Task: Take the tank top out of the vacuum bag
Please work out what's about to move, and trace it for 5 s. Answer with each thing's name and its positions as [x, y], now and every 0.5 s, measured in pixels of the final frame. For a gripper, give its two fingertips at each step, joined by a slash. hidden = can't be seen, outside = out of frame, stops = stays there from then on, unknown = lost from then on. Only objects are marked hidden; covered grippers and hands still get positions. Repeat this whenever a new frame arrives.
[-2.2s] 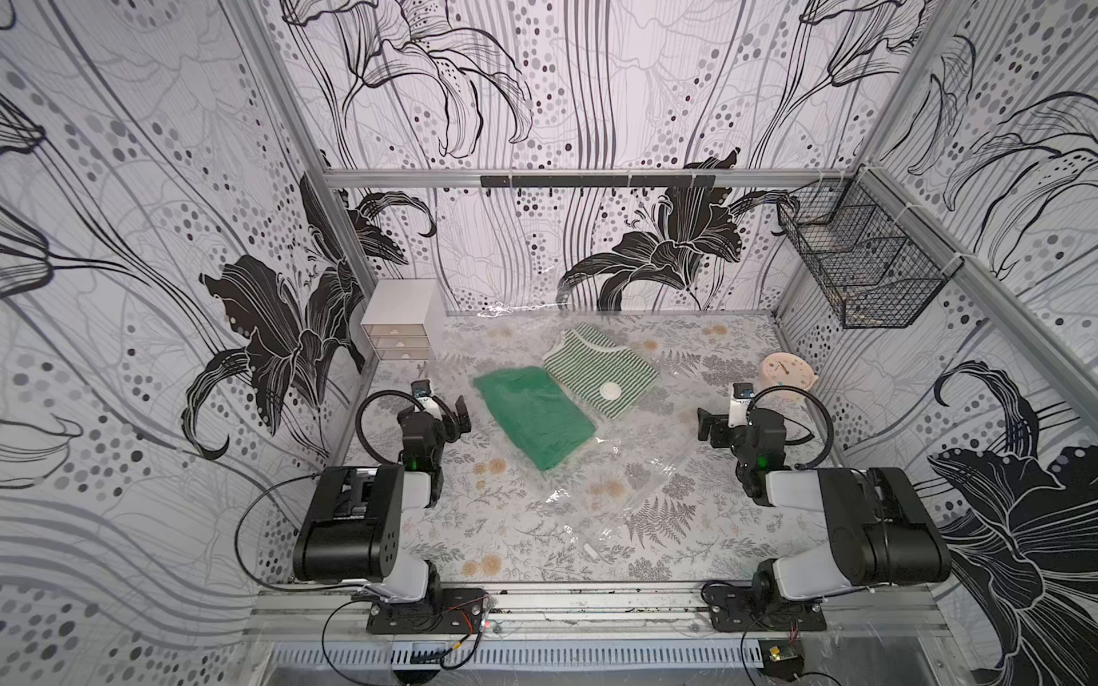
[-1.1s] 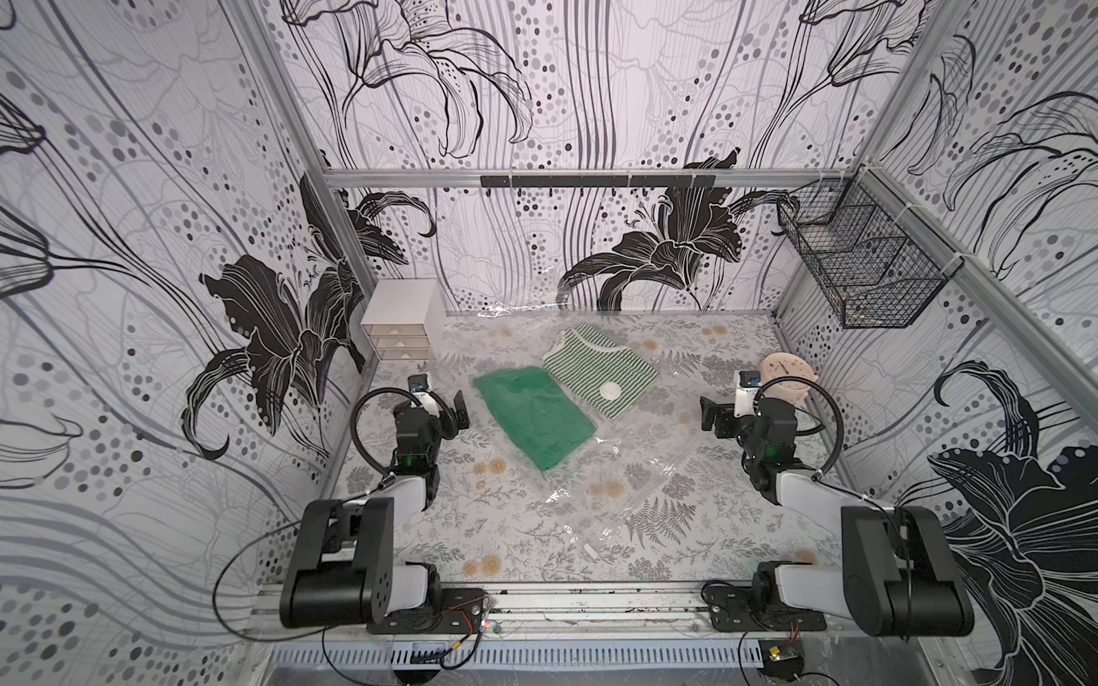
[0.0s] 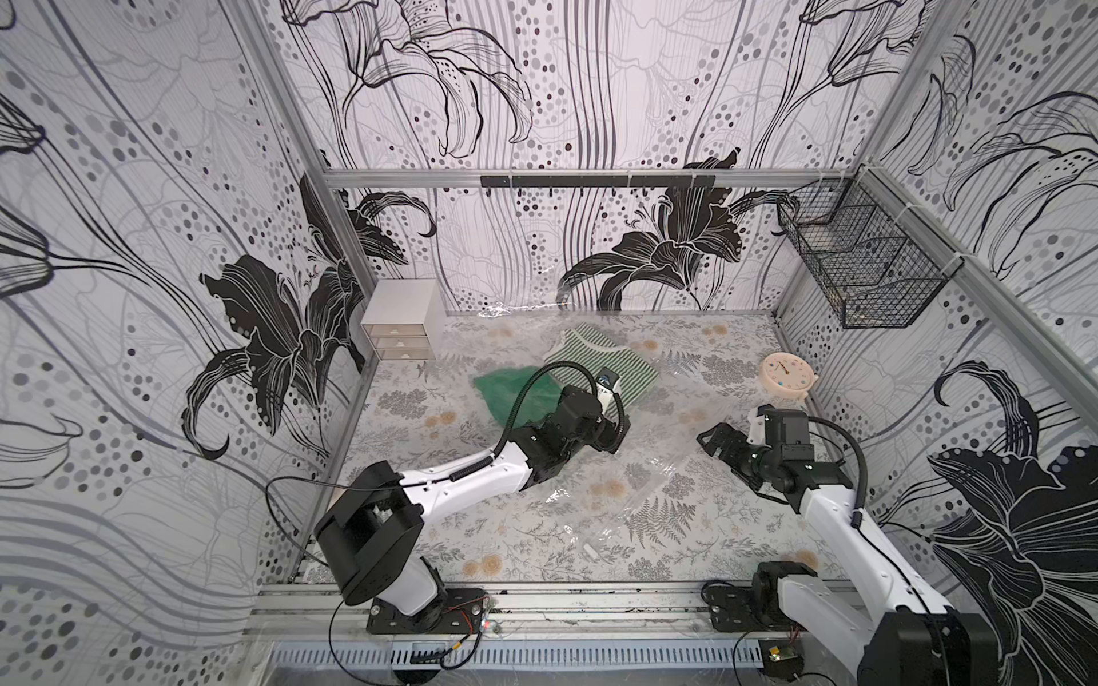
robot's left gripper: [588, 395]/[626, 419] [581, 399]/[619, 426] [576, 401]/[614, 428] [592, 414]/[629, 443] [610, 449]/[642, 474] [609, 450]/[636, 470] [609, 451]/[633, 468] [612, 451]/[632, 465] [616, 461]/[622, 466] [617, 456]/[618, 457] [615, 440]/[615, 440]
robot's right gripper: [698, 438]/[728, 462] [686, 448]/[697, 463] [675, 438]/[677, 440] [643, 415]/[647, 418] [647, 416]/[648, 417] [646, 416]/[648, 418] [646, 417]/[648, 419] [646, 418]/[648, 419] [647, 420]/[650, 423] [646, 419]/[663, 434] [656, 441]/[672, 455]

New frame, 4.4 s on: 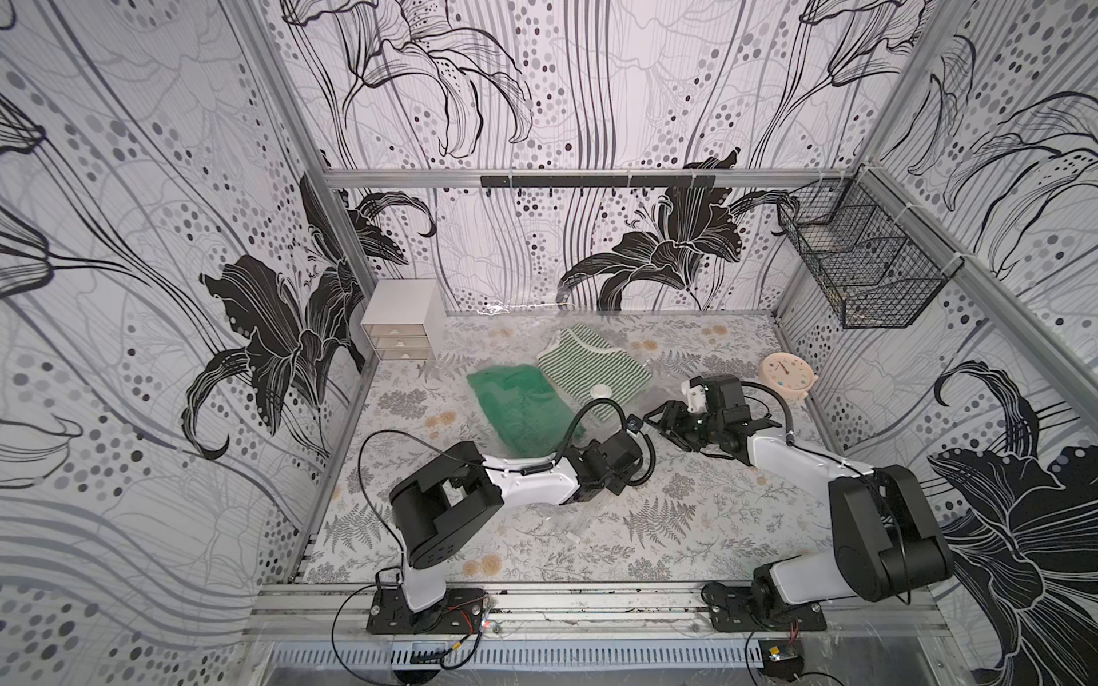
robot's left gripper: [617, 460]/[617, 460] [614, 442]/[614, 443] [619, 438]/[620, 438] [616, 435]/[629, 443] [613, 434]/[624, 441] [621, 425]/[622, 426] [641, 413]/[642, 413] [642, 409]/[643, 410] [647, 404]/[647, 405] [643, 392]/[644, 392] [645, 394]/[646, 395]
robot's right gripper: [645, 418]/[659, 431] [657, 445]/[675, 459] [630, 412]/[642, 424] [629, 411]/[629, 412] [628, 413]/[628, 414] [640, 415]/[654, 428] [653, 437]/[665, 449] [627, 405]/[635, 415] [632, 423]/[639, 432] [638, 424]/[652, 437] [619, 397]/[631, 407]

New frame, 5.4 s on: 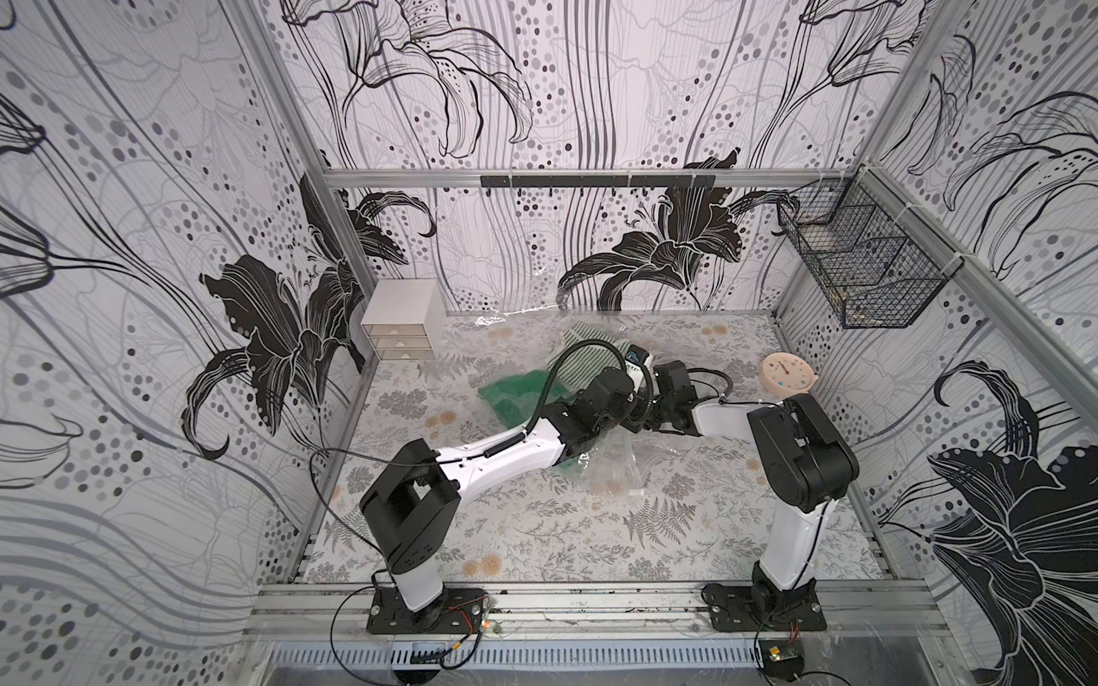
green and white striped tank top: [597, 370] [597, 370] [602, 372] [601, 372] [595, 370] [600, 373] [625, 388] [655, 406] [661, 412] [659, 410] [681, 410]
robot's right gripper: [616, 401]/[627, 411] [621, 393]/[633, 404] [630, 398]/[643, 410] [629, 393]/[642, 405] [623, 391]/[626, 394] [628, 402]/[629, 403] [650, 424]/[651, 424] [697, 430]/[698, 431] [680, 434]/[690, 445] [679, 426]/[680, 427] [712, 427]/[713, 428]

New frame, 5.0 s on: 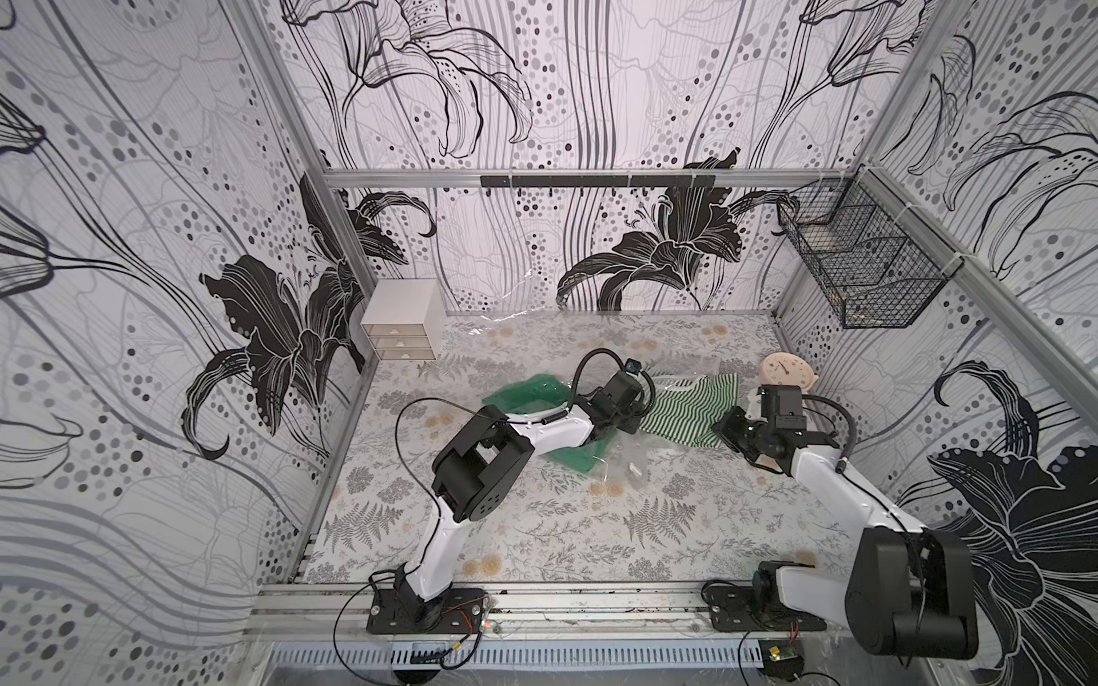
green and white striped tank top: [681, 410] [716, 424] [732, 439] [737, 461] [741, 458] [742, 454] [738, 422] [729, 405] stops
solid green garment: [551, 418] [551, 417] [536, 414] [518, 408] [518, 408] [518, 409] [517, 412] [519, 413] stops
clear plastic vacuum bag: [578, 389] [578, 386] [563, 383] [544, 377] [544, 377] [544, 378] [543, 379] [546, 381] stops
robot's left gripper: [628, 405]/[629, 405] [611, 404]/[611, 404] [589, 398]/[590, 398] [567, 393]/[567, 393] [570, 391]/[570, 391] [572, 387]/[573, 387] [569, 389]/[570, 389] [576, 392]/[577, 392] [584, 390]/[585, 390] [600, 391]/[601, 391] [611, 379]/[612, 379]
robot's right gripper: [712, 427]/[713, 428] [757, 443]/[757, 444] [788, 454]/[788, 456] [788, 455]/[793, 463] [776, 442]/[801, 476] [716, 456]/[736, 470] [709, 417]/[728, 428] [696, 401]/[715, 410] [671, 389]/[692, 398] [615, 406]/[632, 414] [592, 406]/[605, 414]

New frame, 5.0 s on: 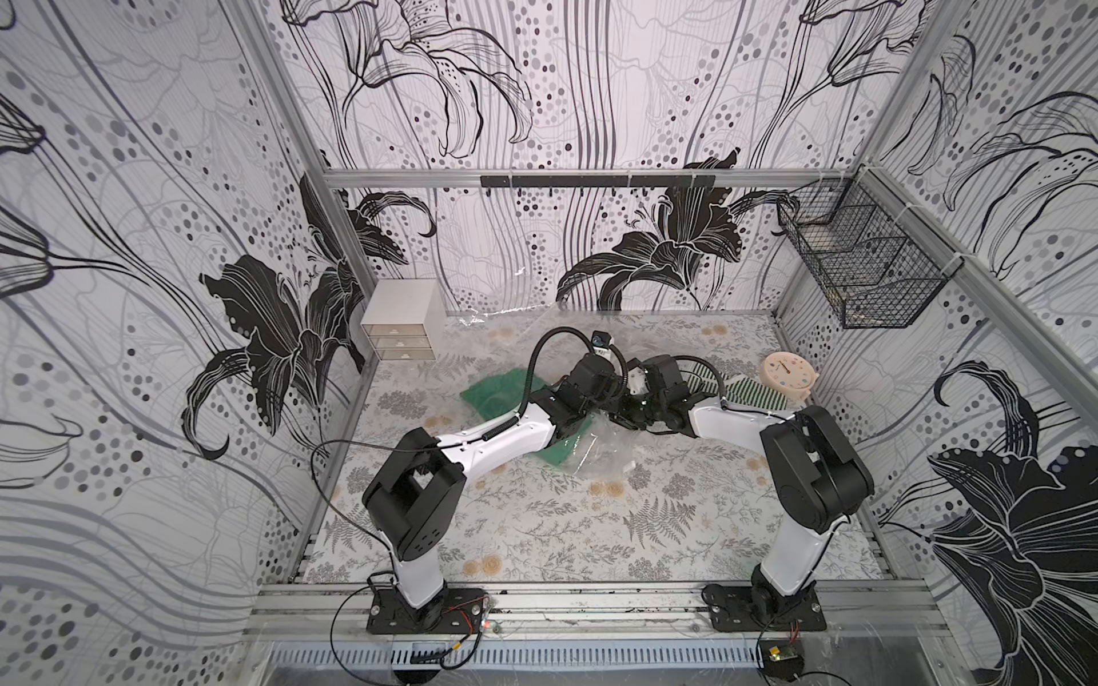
solid green garment: [527, 413] [527, 413] [525, 413] [522, 412] [544, 424] [587, 406] [616, 409] [606, 413] [604, 415] [631, 418] [633, 423]
clear plastic vacuum bag: [554, 381] [554, 381] [554, 381] [552, 381] [563, 386] [578, 388] [588, 385] [582, 389] [582, 393] [594, 393] [598, 396]
robot's left gripper: [611, 379]/[612, 379] [613, 379]/[613, 379] [613, 376]/[614, 376] [614, 377]/[615, 377] [609, 389]/[609, 389] [600, 404]/[601, 404] [596, 406]/[597, 406] [607, 413]/[608, 413] [609, 428]/[609, 429] [601, 429]/[602, 429] [611, 427]/[612, 427]
robot's right gripper: [592, 406]/[605, 414] [583, 418]/[596, 426] [576, 409]/[590, 418] [580, 417]/[581, 418] [603, 425]/[604, 426] [645, 400]/[647, 401] [669, 405]/[670, 406] [656, 408]/[657, 409] [655, 398]/[656, 399] [688, 407]/[689, 408] [672, 428]/[690, 445]

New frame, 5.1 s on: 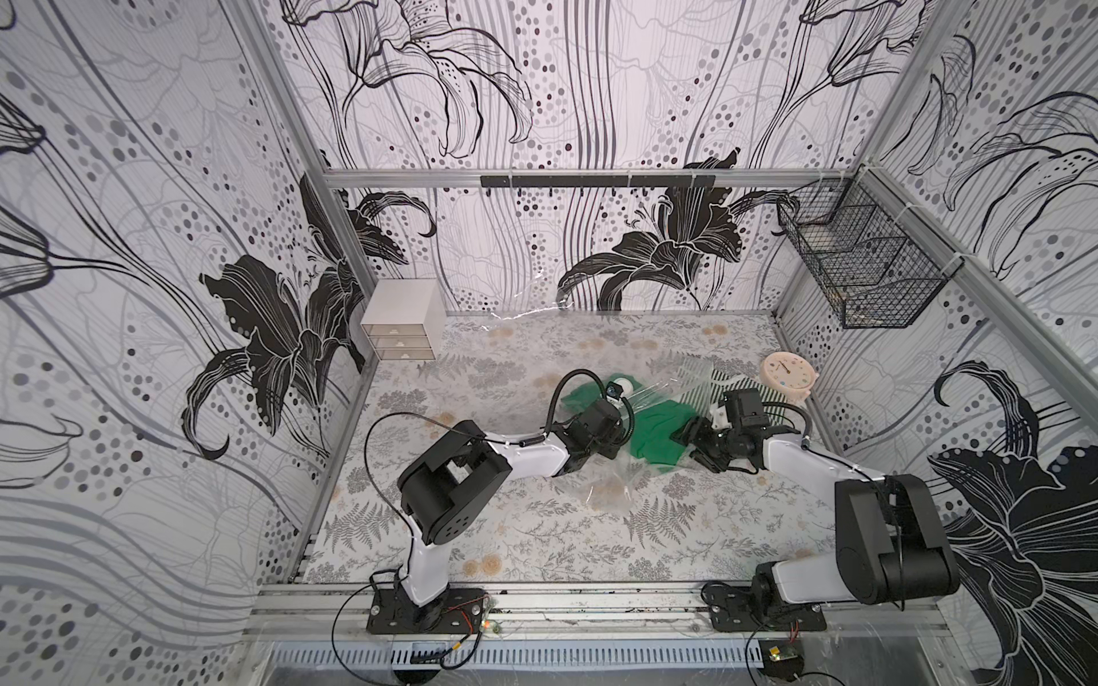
solid green garment: [633, 424] [627, 420] [615, 414] [613, 413] [612, 413] [609, 412] [623, 408] [654, 432] [678, 461] [684, 471] [702, 473]
clear plastic vacuum bag: [599, 396] [591, 396] [577, 395] [575, 394] [575, 394] [573, 394] [580, 393] [590, 389] [579, 388] [559, 386] [553, 384]
robot's left gripper: [611, 427]/[612, 428] [611, 429]/[612, 429] [610, 429]/[611, 430] [609, 430]/[610, 430] [609, 431]/[610, 431] [609, 430]/[610, 430] [606, 431]/[606, 432] [599, 417]/[600, 417] [580, 404]/[581, 404] [552, 405]/[553, 405] [547, 403]/[548, 403]
robot's right gripper: [671, 437]/[690, 454] [655, 434]/[668, 444] [653, 427]/[662, 435] [650, 417]/[660, 426] [648, 426]/[663, 438] [648, 434]/[649, 435] [658, 413]/[659, 414] [696, 450]/[698, 452] [717, 496]/[718, 498] [735, 498]/[737, 500] [760, 497]/[762, 499]

